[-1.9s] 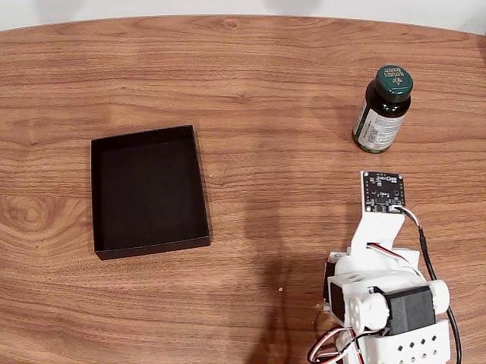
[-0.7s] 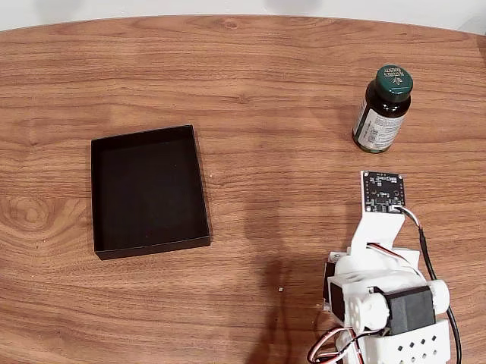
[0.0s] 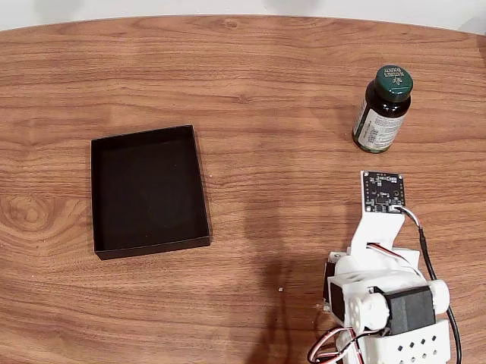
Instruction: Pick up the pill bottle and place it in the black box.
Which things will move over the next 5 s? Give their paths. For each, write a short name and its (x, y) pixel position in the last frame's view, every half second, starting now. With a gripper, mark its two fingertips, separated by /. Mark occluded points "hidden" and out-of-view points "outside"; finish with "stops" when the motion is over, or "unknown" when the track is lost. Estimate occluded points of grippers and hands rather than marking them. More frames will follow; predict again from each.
gripper: (350, 179)/(350, 179) (350, 179)/(350, 179) (351, 179)/(351, 179) (354, 180)/(354, 180) (368, 177)/(367, 181) (369, 144)/(368, 153) (384, 111)/(380, 125) (414, 90)/(409, 113) (426, 75)/(419, 102) (433, 70)/(426, 98) (439, 62)/(431, 90)

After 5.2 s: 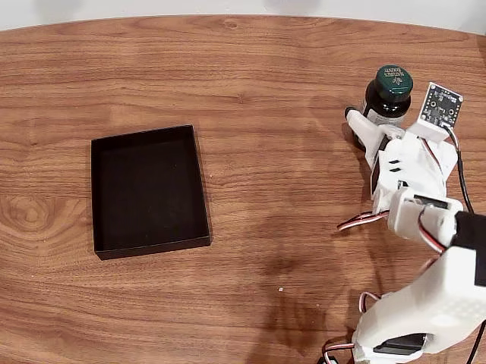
green-capped pill bottle: (382, 110) (381, 109) (379, 107) (377, 102) (366, 100) (344, 101) (307, 94) (254, 104) (196, 137) (137, 177) (132, 167)
gripper: (439, 61)/(431, 89) (428, 57)/(422, 83) (424, 53)/(417, 78) (422, 48)/(417, 69) (407, 45)/(406, 62) (386, 42)/(386, 58) (345, 29)/(345, 42) (280, 35)/(276, 45) (211, 75)/(201, 85) (155, 110)/(143, 121) (146, 107)/(136, 117)

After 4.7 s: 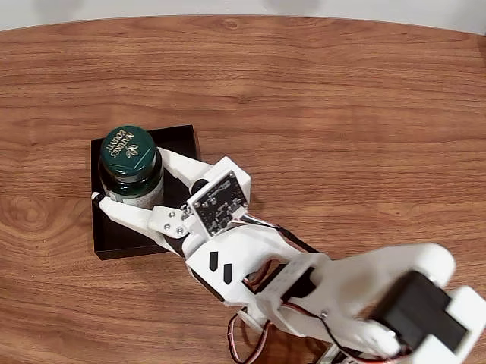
green-capped pill bottle: (132, 169) (131, 165) (136, 170) (139, 176) stops
gripper: (150, 106)/(138, 116) (150, 108)/(140, 117) (156, 115)/(146, 124) (155, 125)/(147, 134) (154, 127)/(146, 136) (154, 127)/(146, 136) (155, 130)/(147, 147) (166, 130)/(160, 152) (207, 110)/(199, 140) (295, 92)/(284, 123) (340, 89)/(330, 123)

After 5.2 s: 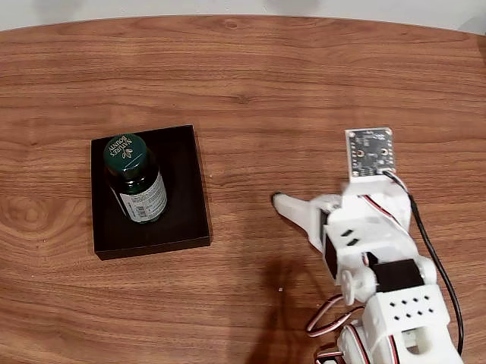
gripper: (358, 103)/(349, 136) (381, 139)/(380, 154) (381, 178)/(381, 179) (390, 182)/(390, 182) stops

